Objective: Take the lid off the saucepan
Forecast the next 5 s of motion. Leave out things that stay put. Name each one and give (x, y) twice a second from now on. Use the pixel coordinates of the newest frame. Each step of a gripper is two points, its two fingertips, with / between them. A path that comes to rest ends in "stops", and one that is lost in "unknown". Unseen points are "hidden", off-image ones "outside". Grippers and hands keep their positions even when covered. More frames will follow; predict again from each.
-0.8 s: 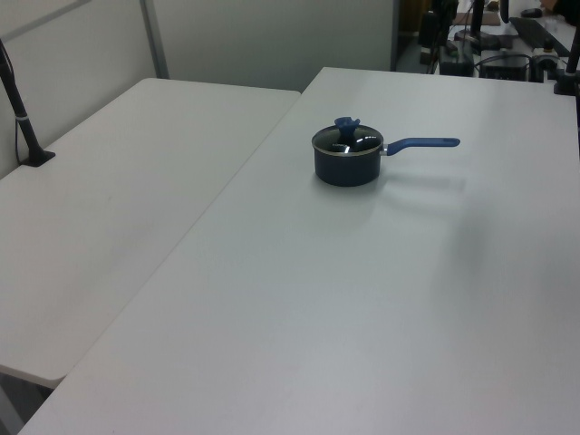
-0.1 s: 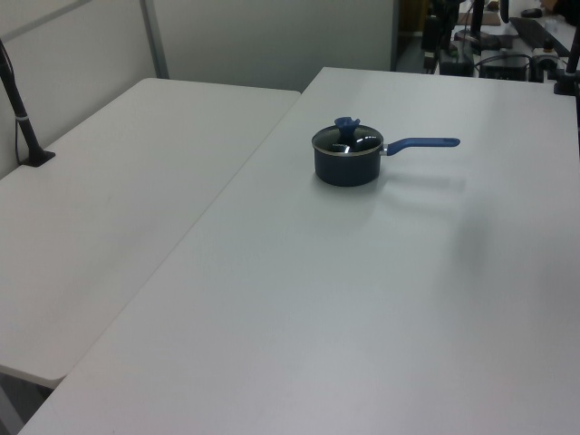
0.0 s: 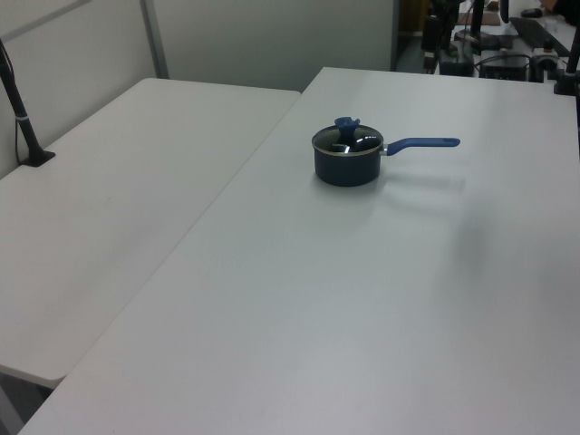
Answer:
glass lid with blue knob: (348, 139) (348, 139) (348, 139) (348, 139) (348, 139) (349, 137) (352, 123) (374, 113) (413, 148) (441, 191) (451, 208)
gripper: (444, 49)/(430, 67) (446, 52)/(435, 69) (423, 60)/(416, 78) (387, 86)/(367, 101) (367, 119)/(340, 128) (355, 126)/(335, 132) (348, 120)/(335, 123) (373, 97)/(362, 102) (403, 141)/(396, 151) (436, 194)/(433, 207) (440, 198)/(438, 210)

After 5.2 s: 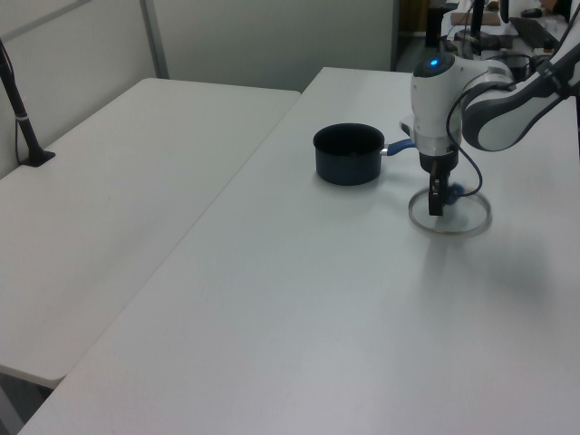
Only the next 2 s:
gripper: (443, 198)/(440, 212) (442, 179)/(433, 207) (438, 93)/(417, 114) (453, 63)/(429, 76) (435, 57)/(422, 73)

